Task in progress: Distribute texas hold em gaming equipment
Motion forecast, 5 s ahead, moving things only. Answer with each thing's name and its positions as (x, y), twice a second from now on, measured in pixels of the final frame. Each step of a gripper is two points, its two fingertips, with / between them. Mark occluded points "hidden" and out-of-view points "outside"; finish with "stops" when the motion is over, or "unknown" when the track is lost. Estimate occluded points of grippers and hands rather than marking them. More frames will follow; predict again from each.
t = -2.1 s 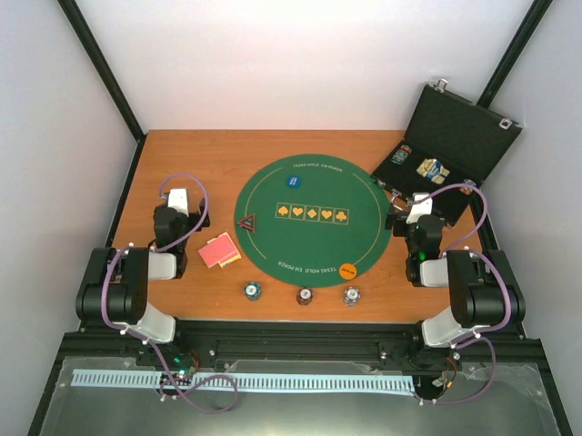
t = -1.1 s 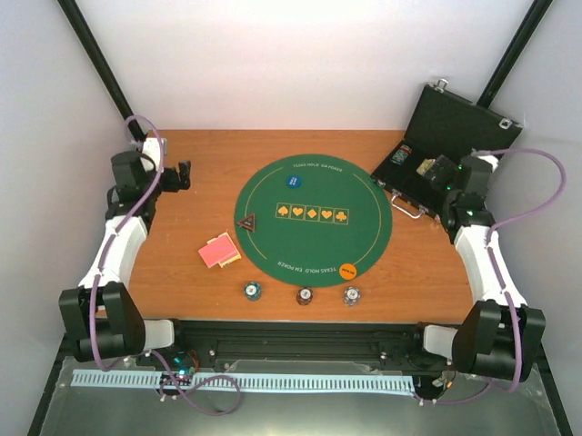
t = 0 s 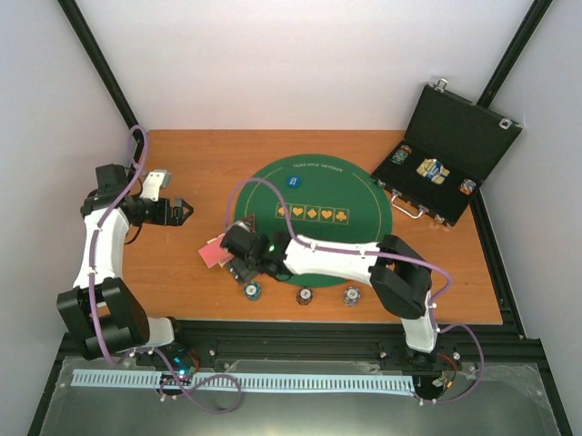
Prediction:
blue-green poker chip stack: (252, 290) hidden hidden hidden hidden hidden hidden hidden hidden hidden (255, 244)
robot's right gripper: (235, 268)/(259, 249) (245, 292)/(268, 272) (244, 296)/(264, 278) (244, 294)/(258, 282) (245, 292)/(256, 282) (237, 274)/(249, 265) (249, 238)/(260, 231) (247, 245)/(258, 238) (246, 246)/(263, 236) (233, 280)/(255, 263) (239, 297)/(260, 280)

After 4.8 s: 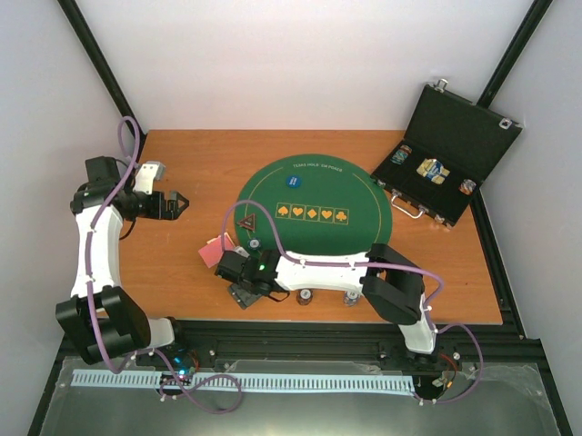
robot's right gripper: (239, 295)/(261, 277) (241, 297)/(260, 281) (242, 296)/(258, 282) (244, 294)/(255, 284) (244, 288)/(255, 278) (277, 206)/(289, 201) (298, 178)/(310, 176) (302, 187)/(313, 185) (300, 181)/(320, 177) (244, 257)/(269, 241) (237, 294)/(261, 276)

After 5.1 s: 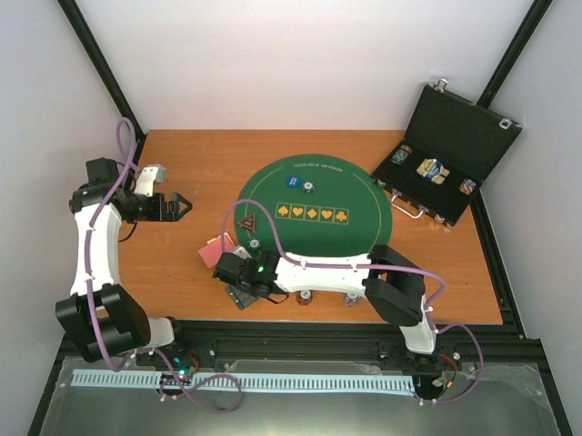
robot's right gripper: (238, 294)/(261, 277) (245, 298)/(262, 285) (246, 296)/(258, 287) (250, 292)/(261, 283) (295, 264)/(309, 258) (324, 267)/(337, 263) (324, 270)/(337, 266) (311, 261)/(333, 255) (293, 292)/(318, 280) (295, 300)/(315, 289) (297, 298)/(310, 292)

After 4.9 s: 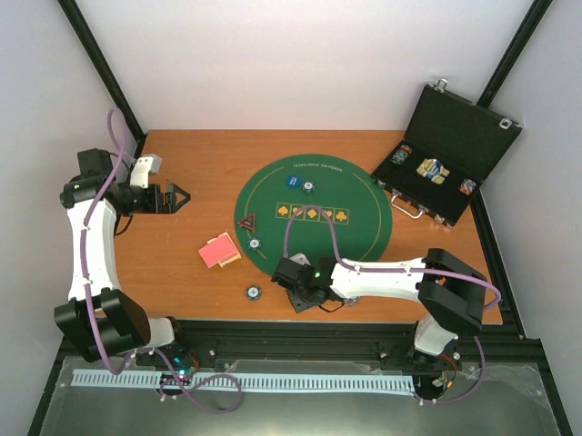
robot's right gripper: (297, 298)/(310, 292) (298, 296)/(311, 290) (268, 266)/(282, 258) (259, 235)/(271, 229) (256, 236)/(267, 230) (253, 237)/(269, 229) (255, 228)/(272, 219) (284, 282)/(305, 268) (288, 295)/(310, 283) (293, 298)/(309, 289) (295, 296)/(307, 289)

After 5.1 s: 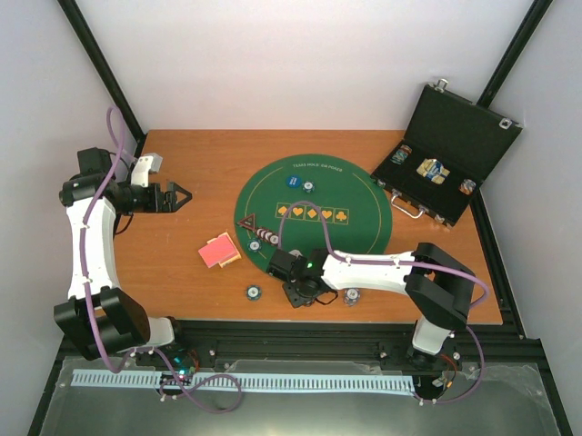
robot's right gripper: (296, 295)/(307, 289) (291, 300)/(316, 285) (296, 303)/(318, 291) (297, 302)/(315, 293) (298, 304)/(315, 295) (302, 303)/(314, 296) (287, 275)/(300, 268) (297, 190)/(310, 186) (317, 187)/(329, 185) (314, 183)/(329, 181) (314, 184)/(333, 182)

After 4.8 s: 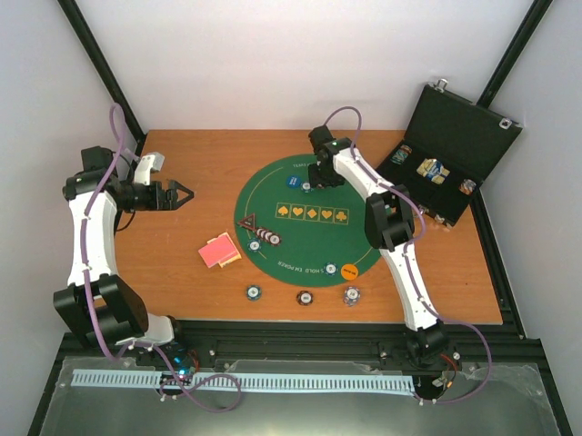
robot's right gripper: (314, 185)/(331, 184) (317, 171)/(341, 168) (299, 283)/(326, 271) (291, 301)/(316, 289) (293, 305)/(314, 295) (296, 304)/(312, 297) (297, 299)/(311, 292) (309, 269)/(323, 265) (337, 248)/(351, 246) (337, 257)/(350, 255) (336, 257)/(351, 254)

